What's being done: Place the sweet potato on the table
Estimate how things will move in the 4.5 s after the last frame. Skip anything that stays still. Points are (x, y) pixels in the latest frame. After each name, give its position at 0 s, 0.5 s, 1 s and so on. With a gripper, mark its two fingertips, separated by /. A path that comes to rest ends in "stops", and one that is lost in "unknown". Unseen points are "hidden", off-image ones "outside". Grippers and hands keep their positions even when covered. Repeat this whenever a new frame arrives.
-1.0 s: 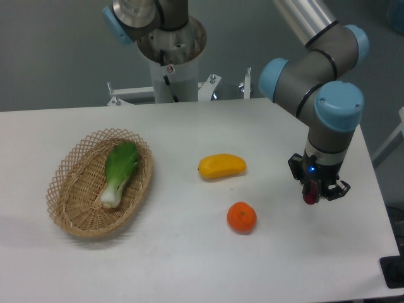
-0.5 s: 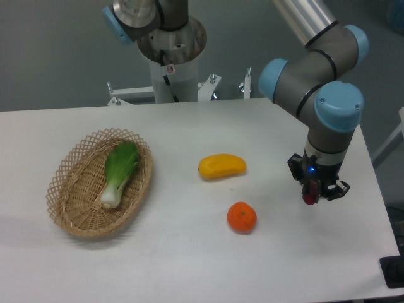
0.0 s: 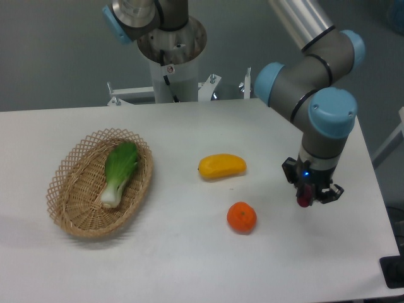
purple sweet potato: (308, 189) (277, 202) (232, 213) (195, 215) (191, 217) stops
gripper: (311, 198)/(304, 194) (279, 212)/(273, 208) (230, 225)/(224, 221) (196, 227)/(188, 221) (203, 234)/(177, 212) (216, 234)/(188, 213) (260, 230)/(229, 209) (292, 219)/(261, 197) (318, 208)/(287, 186) (328, 202)/(298, 181)

